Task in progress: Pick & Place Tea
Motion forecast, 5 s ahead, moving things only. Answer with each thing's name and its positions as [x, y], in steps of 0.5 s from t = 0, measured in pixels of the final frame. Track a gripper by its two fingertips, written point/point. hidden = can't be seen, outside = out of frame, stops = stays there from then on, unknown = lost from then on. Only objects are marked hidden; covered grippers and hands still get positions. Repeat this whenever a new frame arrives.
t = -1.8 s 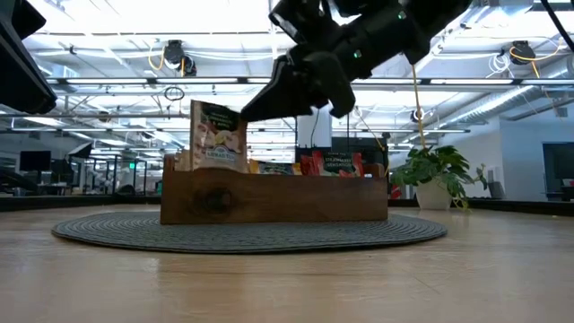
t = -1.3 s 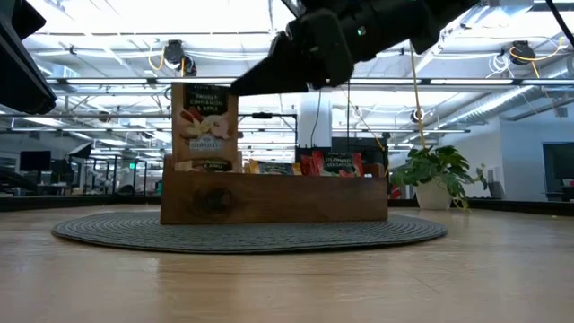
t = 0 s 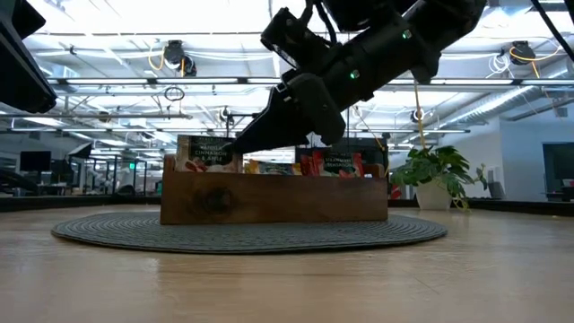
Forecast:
beige vanilla cinnamon apple tea packet: [208, 174] [208, 174] [208, 174] [208, 174] [207, 174] [205, 175] [203, 175] [198, 175] [195, 176] [197, 177] [200, 181]
robot's left gripper: [75, 134]/[68, 134] [124, 142]/[123, 142] [135, 195]/[137, 197] [134, 220]/[137, 222] [150, 204]/[154, 206] [168, 202]/[172, 204] [171, 203]/[175, 205] [150, 164]/[153, 165] [150, 151]/[153, 152] [154, 155]/[155, 155] [210, 156]/[213, 157]
robot's right gripper: [236, 148]/[238, 144] [310, 80]/[306, 82] [420, 94]/[419, 95] [416, 136]/[415, 136] [374, 167]/[374, 167] [372, 181]/[372, 181] [380, 180]/[380, 180] [378, 177]/[378, 177] [383, 186]/[383, 186] [387, 148]/[387, 148] [398, 113]/[398, 113]

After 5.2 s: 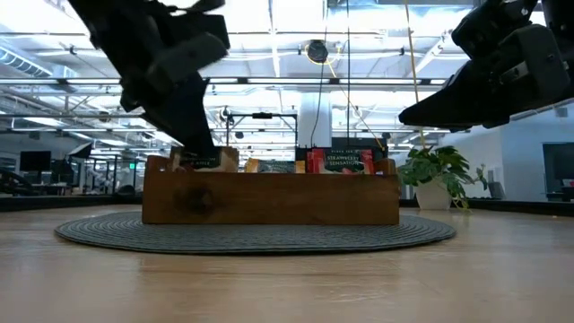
robot's left gripper: [216, 160]/[219, 160] [215, 161]/[218, 161] [257, 53]/[260, 49] outside [313, 30]/[313, 23] [530, 71]/[540, 66] outside outside outside outside outside
robot's right gripper: [398, 113]/[398, 113] [398, 113]/[398, 113] [399, 116]/[399, 116] [408, 121]/[408, 121] [436, 111]/[436, 111] outside outside outside outside outside outside

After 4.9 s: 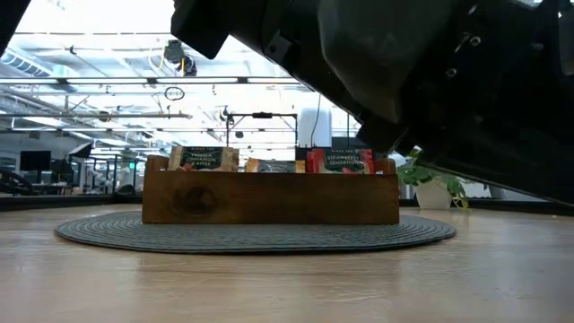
robot's left gripper: outside outside outside outside outside outside outside [503, 15]/[512, 10] outside outside [507, 224]/[517, 227]

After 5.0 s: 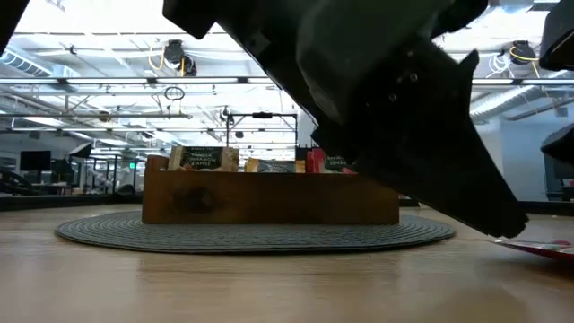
red strawberry tea packet: [549, 249] [543, 255] [549, 256] [555, 256] [556, 257] [556, 257] [557, 258] [561, 262] hidden hidden hidden
robot's left gripper: [507, 224]/[517, 227] [507, 210]/[516, 215] outside [484, 247]/[493, 253] [484, 248]/[492, 255] [564, 190]/outside outside outside outside outside outside

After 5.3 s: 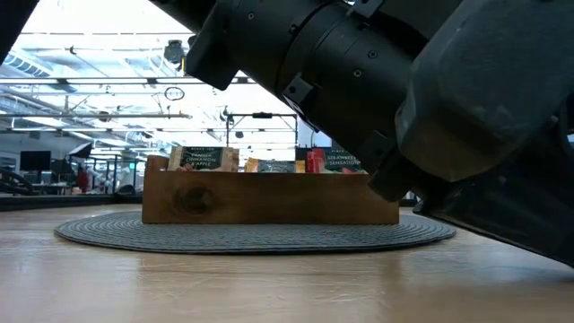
red strawberry tea packet: hidden hidden hidden hidden hidden [563, 190] [436, 104] [358, 121] [350, 152] [349, 164] [347, 172]
robot's left gripper: outside outside [568, 295]/outside [567, 280]/outside [564, 272]/outside [483, 189]/[490, 192] [282, 240]/[276, 252] [217, 224]/[208, 235] [152, 109]/[139, 113] [173, 108]/[164, 112] [187, 112]/[180, 116]
robot's right gripper: outside outside outside outside outside outside [485, 73]/[484, 73] [369, 101]/[369, 101] [360, 131]/[360, 131] [360, 164]/[360, 164] [359, 161]/[353, 158]

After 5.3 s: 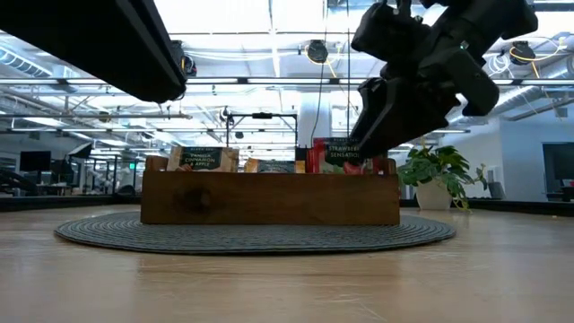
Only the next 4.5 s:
robot's left gripper: [203, 117]/[197, 122] [224, 120]/[220, 125] [238, 99]/[235, 105] outside outside [159, 14]/[159, 13] [134, 56]/[134, 56] [117, 20]/[117, 20] [121, 82]/[121, 82] [119, 100]/[119, 100]
robot's right gripper: [357, 153]/[348, 149] [350, 88]/[345, 96] [367, 55]/[362, 61] outside [485, 15]/[485, 15] [465, 37]/[465, 37] [472, 42]/[472, 42] [469, 47]/[469, 47] [461, 62]/[461, 62] [460, 70]/[460, 70]

